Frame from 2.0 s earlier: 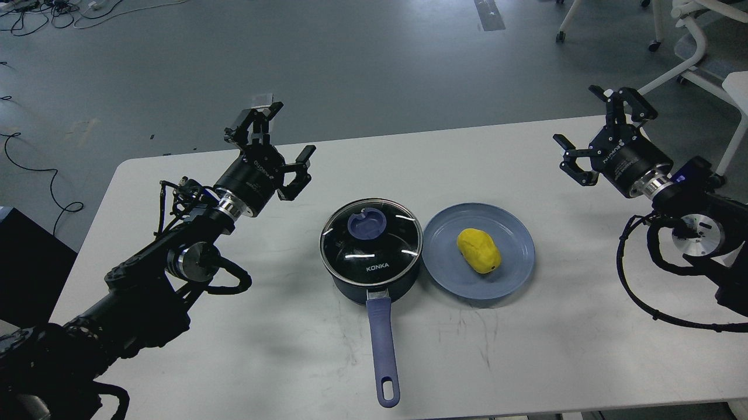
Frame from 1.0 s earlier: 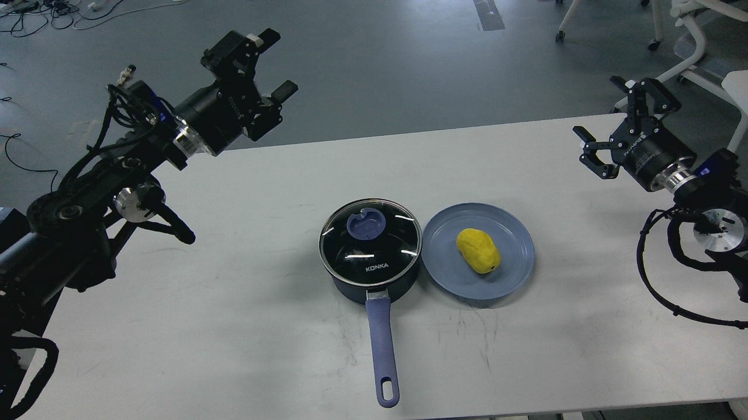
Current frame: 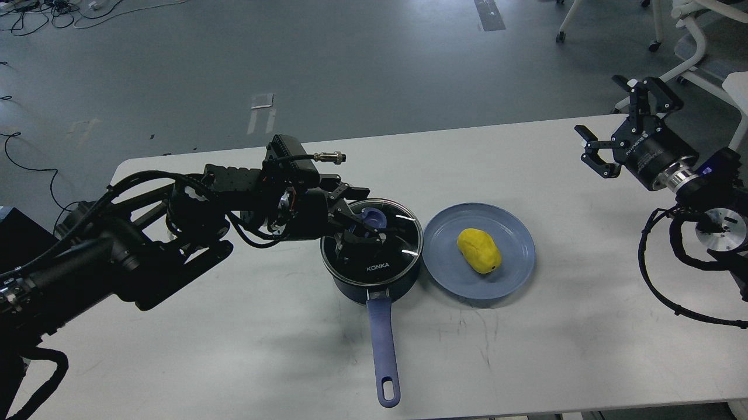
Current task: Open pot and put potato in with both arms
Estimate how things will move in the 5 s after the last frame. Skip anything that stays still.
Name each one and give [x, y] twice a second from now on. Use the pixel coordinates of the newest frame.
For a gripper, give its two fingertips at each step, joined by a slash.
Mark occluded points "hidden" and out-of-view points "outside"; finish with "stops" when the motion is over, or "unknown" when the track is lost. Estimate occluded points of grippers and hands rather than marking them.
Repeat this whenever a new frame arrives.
glass lid with blue knob: [370, 241] [370, 241] [370, 241] [371, 242] [373, 243] [323, 190] [226, 251] [195, 275] [201, 277] stops
robot's left gripper: [398, 233]/[372, 196] [390, 244]/[364, 209] [392, 246]/[368, 214] [393, 243]/[370, 213] [394, 232]/[383, 217] [330, 177]/[317, 162] [242, 240]/[228, 227] [211, 262]/[194, 252] [217, 266]/[191, 252] [218, 262]/[184, 245] [247, 137]/[228, 156]

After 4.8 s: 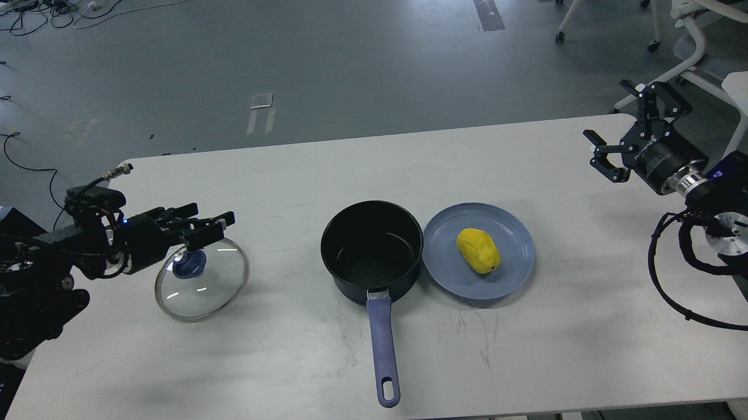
yellow potato: [479, 251] [479, 251] [479, 251] [479, 251] [479, 251] [479, 251] [479, 251] [479, 251] [479, 251] [472, 236] [414, 227]
robot's left gripper: [236, 205]/[203, 200] [248, 71]/[259, 114] [201, 80]/[233, 122] [201, 78]/[234, 120] [204, 71]/[236, 114] [196, 70]/[229, 113] [195, 69]/[228, 112] [194, 69]/[227, 112] stops
robot's right gripper: [627, 81]/[591, 127] [626, 84]/[590, 130] [618, 85]/[588, 133] [532, 100]/[548, 132] [476, 216]/[510, 204] [473, 244]/[505, 222] [465, 254]/[496, 232] [465, 263]/[497, 242] [466, 262]/[493, 243] [471, 250]/[479, 244] [415, 212]/[423, 205]

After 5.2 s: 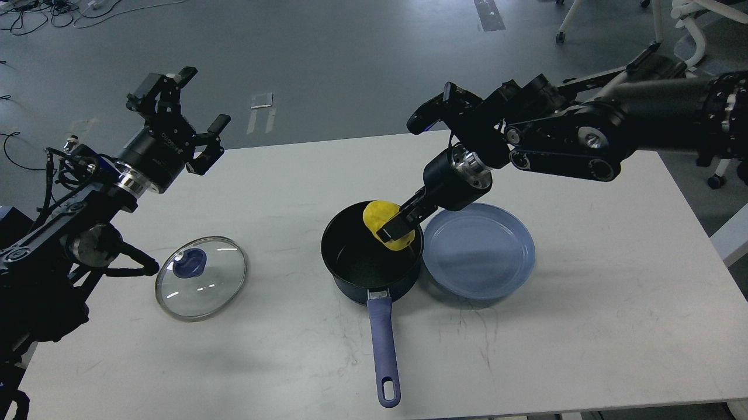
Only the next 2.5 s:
yellow potato: [388, 225] [367, 251] [370, 242] [372, 237] [382, 243] [399, 264]
robot's right gripper: [387, 231]/[395, 223] [366, 257]/[375, 250] [367, 249]/[379, 239] [365, 251]/[395, 227] [377, 160]/[412, 151] [497, 94]/[513, 127]

